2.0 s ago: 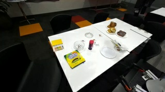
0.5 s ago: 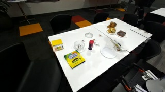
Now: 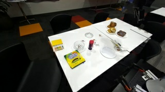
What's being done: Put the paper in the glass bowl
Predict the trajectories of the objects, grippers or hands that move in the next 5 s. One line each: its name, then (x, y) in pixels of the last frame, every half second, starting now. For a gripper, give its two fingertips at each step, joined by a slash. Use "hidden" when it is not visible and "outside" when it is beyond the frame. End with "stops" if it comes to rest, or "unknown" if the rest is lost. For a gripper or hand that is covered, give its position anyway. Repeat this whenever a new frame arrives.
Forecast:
gripper: (136, 17)/(139, 22) (131, 17)/(133, 23) (118, 26)/(116, 32) (118, 33)/(117, 38) (119, 31)/(122, 37) (119, 30)/(124, 36) (116, 29)/(121, 35) (112, 30)/(117, 36) (105, 34)/(111, 39) (106, 33)/(112, 38) (103, 33)/(108, 38)

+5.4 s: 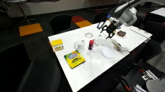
small white paper wrapper: (97, 45) (97, 45) (97, 45) (97, 45) (97, 45) (97, 45) (97, 45) (96, 43) (94, 38) (91, 36) (87, 36)
gripper: (101, 33)/(106, 38) (103, 37)/(108, 42) (101, 36)/(106, 41) (97, 38)/(101, 42) (94, 40)/(99, 45) (95, 43)/(99, 46) (96, 45)/(98, 46) (96, 44)/(97, 44) (94, 38)/(94, 38) (90, 36)/(91, 37) (87, 36)/(88, 37)

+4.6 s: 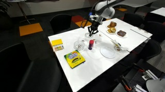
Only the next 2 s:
small white paper wrapper: (90, 36) (87, 37) (83, 41) (81, 46) (81, 46)
gripper: (90, 36)/(90, 37) (86, 37)/(87, 37) (83, 41)/(84, 41) (81, 42)/(84, 43) (80, 39)/(87, 40)

